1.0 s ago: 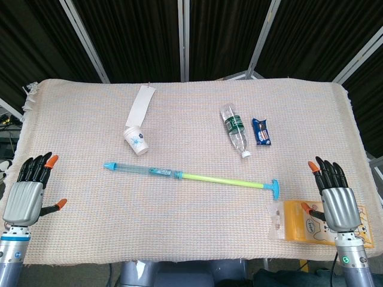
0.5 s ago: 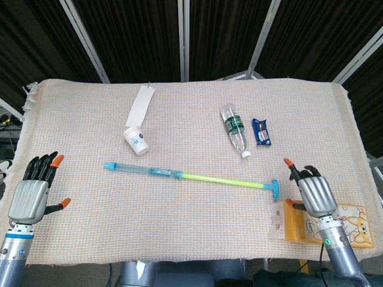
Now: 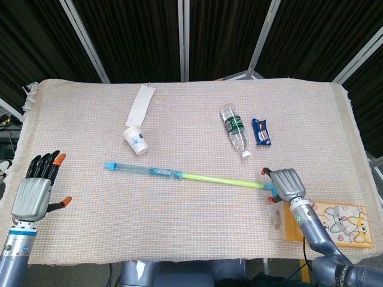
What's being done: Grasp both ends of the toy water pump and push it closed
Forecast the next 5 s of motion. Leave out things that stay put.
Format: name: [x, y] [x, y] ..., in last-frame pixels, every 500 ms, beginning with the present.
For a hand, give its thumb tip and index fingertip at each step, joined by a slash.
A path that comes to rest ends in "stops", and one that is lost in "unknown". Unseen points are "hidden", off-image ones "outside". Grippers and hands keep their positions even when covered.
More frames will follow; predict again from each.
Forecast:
left robot hand: [71, 198]/[65, 155] [71, 198]/[65, 155] [71, 197]/[65, 155] [81, 193]/[81, 154] [106, 184]/[109, 159] [118, 179]/[123, 163] [121, 178]/[126, 167] [125, 178]/[129, 168] [132, 176]/[136, 165] [146, 176]/[150, 165] [152, 177]/[156, 167]
right robot hand: [269, 199]/[263, 174] [266, 193]/[263, 180] [263, 190]/[262, 182] [262, 189]/[260, 182] [262, 189]/[261, 181] [262, 188]/[261, 181] [263, 188]/[262, 180] [262, 186]/[261, 179] [256, 183]/[254, 175] [240, 181]/[237, 174] [232, 181]/[231, 173]

